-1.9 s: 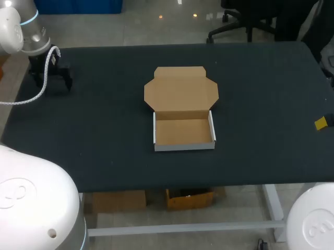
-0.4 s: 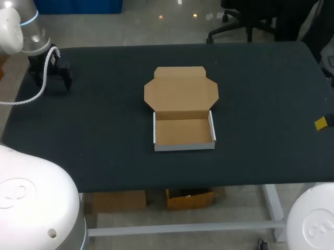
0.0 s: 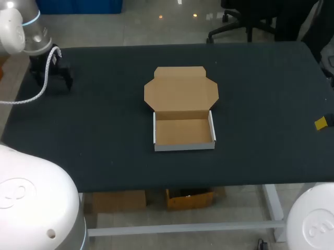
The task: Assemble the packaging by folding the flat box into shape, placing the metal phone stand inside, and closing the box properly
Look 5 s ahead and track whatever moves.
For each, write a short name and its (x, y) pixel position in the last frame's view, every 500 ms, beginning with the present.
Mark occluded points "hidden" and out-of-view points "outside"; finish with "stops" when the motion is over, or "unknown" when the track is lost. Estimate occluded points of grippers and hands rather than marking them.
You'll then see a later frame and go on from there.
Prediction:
robot's left gripper: (57, 85) (57, 83) (58, 81) (58, 79) (59, 78) (59, 77) (60, 75) (60, 74) stops

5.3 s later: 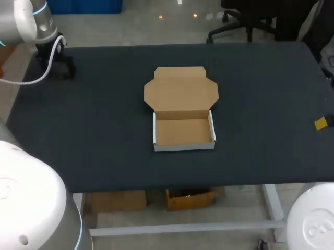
robot's right gripper: (331, 125) (331, 125) (331, 125) (331, 125) (331, 125) (331, 125) (331, 125) (331, 125) (331, 125) outside outside

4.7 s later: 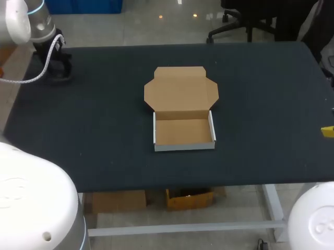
dark metal phone stand: (60, 73) (62, 73) (66, 73) (69, 74) (74, 76) (79, 78) (85, 79) (89, 80) (94, 81) (100, 82) (112, 86)
robot's left gripper: (60, 70) (63, 71) (66, 72) (70, 74) (75, 76) (78, 76) (86, 78) (89, 78) (94, 79) (100, 80) (112, 83)
robot's right gripper: (333, 120) outside (333, 121) (333, 121) (333, 121) (333, 118) (323, 117) (309, 114) (302, 111) (299, 114) (298, 114)

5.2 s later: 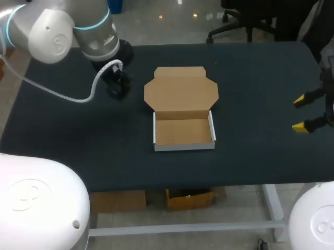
dark metal phone stand: (117, 89) (135, 97) (156, 103) (167, 110) (177, 118) (182, 125) (186, 131) (184, 130) stops
robot's left gripper: (118, 86) (134, 95) (153, 101) (167, 109) (176, 117) (180, 125) (186, 130) (183, 127) (182, 126) stops

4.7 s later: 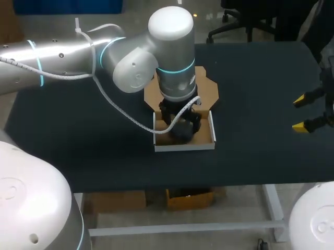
cardboard box: (182, 109) (182, 109) (182, 109) (182, 109) (182, 109) (182, 109) (183, 110) (185, 112) (184, 116) (182, 121) (182, 123)
dark metal phone stand: (182, 131) (182, 131) (182, 131) (182, 131) (183, 131) (183, 131) (183, 132) (183, 134) (183, 139) (183, 143) (183, 146)
robot's left gripper: (181, 125) (183, 124) (183, 124) (183, 127) (184, 130) (187, 134) (188, 140) (190, 145) (192, 151) (192, 156) (192, 159)

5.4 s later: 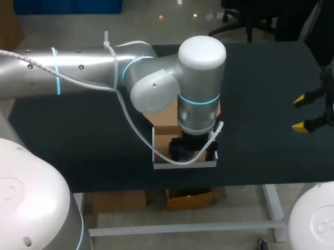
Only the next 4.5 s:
robot's left gripper: (191, 160) (194, 151) (186, 137) (166, 123) (156, 119) (154, 116) (143, 111) (136, 106) (134, 104) (134, 100)

